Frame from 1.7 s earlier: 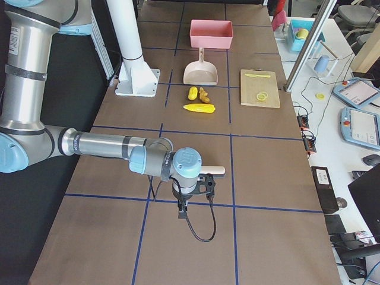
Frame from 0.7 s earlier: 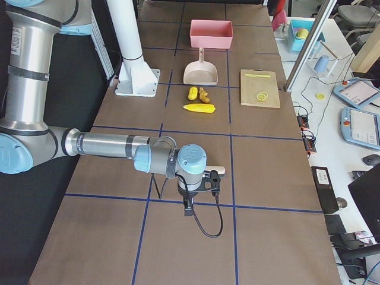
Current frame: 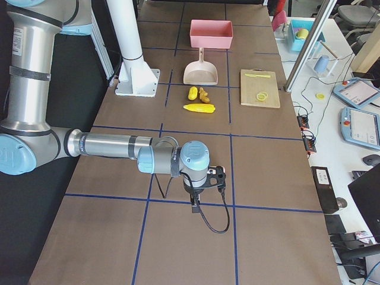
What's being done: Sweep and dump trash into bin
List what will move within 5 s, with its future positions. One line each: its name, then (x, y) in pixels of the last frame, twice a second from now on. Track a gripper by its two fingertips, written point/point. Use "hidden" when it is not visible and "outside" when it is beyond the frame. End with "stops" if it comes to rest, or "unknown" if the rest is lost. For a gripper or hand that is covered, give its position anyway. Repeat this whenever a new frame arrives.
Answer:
robot's left gripper: outside outside outside outside outside outside outside outside/(218, 0) (224, 10)/(215, 11) (217, 34)/(206, 33) (210, 49)/(198, 49)
robot's right gripper: (196, 183)/(198, 204) (201, 158)/(203, 177) (192, 151)/(193, 168) (189, 157)/(189, 173) (185, 162)/(186, 176) (184, 165)/(185, 175) (185, 169)/(185, 173) stops

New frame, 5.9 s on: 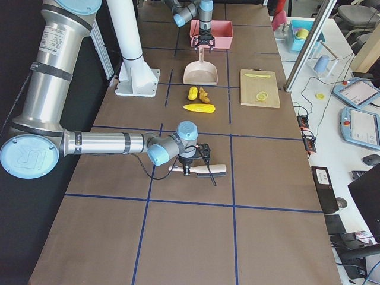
robot's left gripper: (208, 55)/(196, 55) (206, 57)/(194, 57) (204, 60)/(192, 59) (204, 60)/(193, 59) (204, 59)/(193, 59) (203, 59)/(193, 59) (201, 58)/(196, 58) (203, 56)/(199, 56) stops

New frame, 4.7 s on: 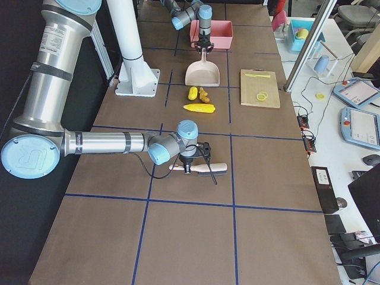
beige hand brush with dark bristles: (203, 169) (204, 160) (204, 146) (203, 131) (197, 116) (194, 103) (194, 98) (192, 93) (192, 89) (193, 85) (194, 82)
yellow corn cob: (199, 108) (199, 108) (199, 108) (200, 107) (200, 104) (201, 100) (201, 94) (202, 90) (203, 86) (206, 83) (208, 81)
yellow toy potato: (193, 93) (193, 93) hidden hidden hidden (193, 92) (192, 88) (190, 85) (190, 82) (192, 77) (193, 73)
tan ginger root: (204, 96) (204, 96) (204, 96) (204, 95) (204, 95) (204, 93) (206, 90) (208, 86) (210, 82) (210, 79) (210, 77)
robot's right gripper: (187, 168)/(187, 173) (188, 161)/(188, 165) (190, 139)/(190, 143) (187, 118)/(186, 122) (182, 107)/(181, 110) (179, 100)/(178, 103) (180, 94)/(180, 97) (179, 90)/(178, 93) (178, 85)/(178, 88) (181, 80)/(180, 83) (181, 78)/(180, 81)

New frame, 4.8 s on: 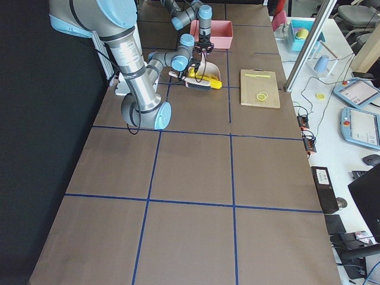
beige hand brush with dark bristles: (194, 83) (194, 81) (194, 80) (194, 79) (193, 79) (192, 80) (192, 81) (195, 88) (197, 92) (198, 94) (198, 96)
beige dustpan: (203, 74) (203, 74) (203, 74) (204, 74) (204, 74) (204, 74) (204, 74) (206, 73) (209, 70) (211, 60) (214, 51)
yellow corn cob: (208, 81) (208, 81) (208, 80) (208, 80) (208, 80) (208, 80) (208, 80) (211, 79) (214, 76) (217, 66) (221, 55)
yellow toy potato: (193, 74) (194, 73) (194, 73) (195, 72) (195, 72) (195, 72) (195, 73) (197, 74) (198, 72) (201, 62) (204, 51)
tan ginger root: (210, 77) (210, 76) (210, 75) (211, 74) (211, 74) (211, 74) (212, 74) (214, 74) (216, 71) (218, 62) (220, 53)
robot's left gripper: (205, 59)/(201, 59) (205, 59)/(201, 59) (205, 59)/(201, 59) (205, 59)/(201, 59) (205, 59)/(201, 59) (205, 59)/(201, 59) (205, 59)/(201, 59) (206, 60)/(202, 60) (207, 60)/(202, 61) (208, 56)/(204, 56) (212, 45)/(208, 45)
robot's right gripper: (181, 79)/(180, 81) (181, 77)/(180, 80) (181, 77)/(180, 80) (181, 76)/(181, 79) (180, 75)/(179, 78) (178, 74)/(177, 77) (177, 81)/(177, 83) (182, 90)/(182, 92) (183, 94)/(184, 96) (184, 98)/(185, 100) (184, 98)/(185, 101)

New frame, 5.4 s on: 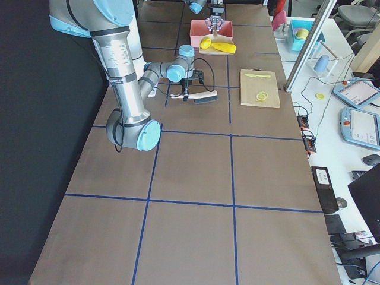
beige dustpan: (216, 43) (219, 30) (223, 16) (222, 14) (221, 14) (221, 14) (221, 13) (221, 13) (221, 12) (220, 10) (219, 9)
yellow corn cob: (224, 48) (227, 34) (229, 20) (229, 17) (228, 17) (226, 17) (226, 17) (226, 17) (226, 17) (212, 24) hidden
yellow toy potato: (205, 43) (209, 31) (214, 18) (214, 15) (213, 15) (213, 15) (213, 15) (213, 14) (213, 13) (210, 10) (206, 16)
tan ginger root: (222, 46) (225, 32) (228, 18) (228, 15) (228, 14) (227, 14) (227, 14) (227, 13) (227, 12) (226, 9) hidden
robot's left gripper: (215, 35)/(211, 35) (221, 22)/(217, 21) (222, 13)/(218, 13) (220, 10)/(216, 10) (220, 8)/(217, 9) (221, 8)/(217, 8) (222, 7)/(218, 7) (222, 4)/(218, 4) (223, 1)/(219, 1) outside outside

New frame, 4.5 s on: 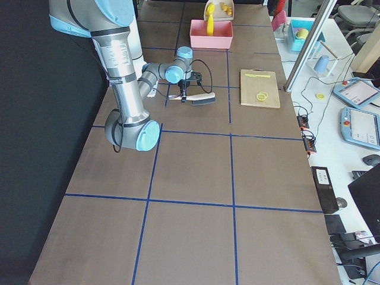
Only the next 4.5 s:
beige dustpan: (220, 9) (219, 9) (218, 8) (217, 8) (224, 7) (229, 11) (226, 21) (221, 34) (212, 50) (205, 66)
yellow toy potato: (210, 10) (206, 17) (202, 24) (198, 31) stops
robot's left gripper: outside outside outside outside outside outside (222, 6)/(218, 7) (216, 26)/(212, 26) (210, 43)/(206, 43) (206, 54)/(201, 54)

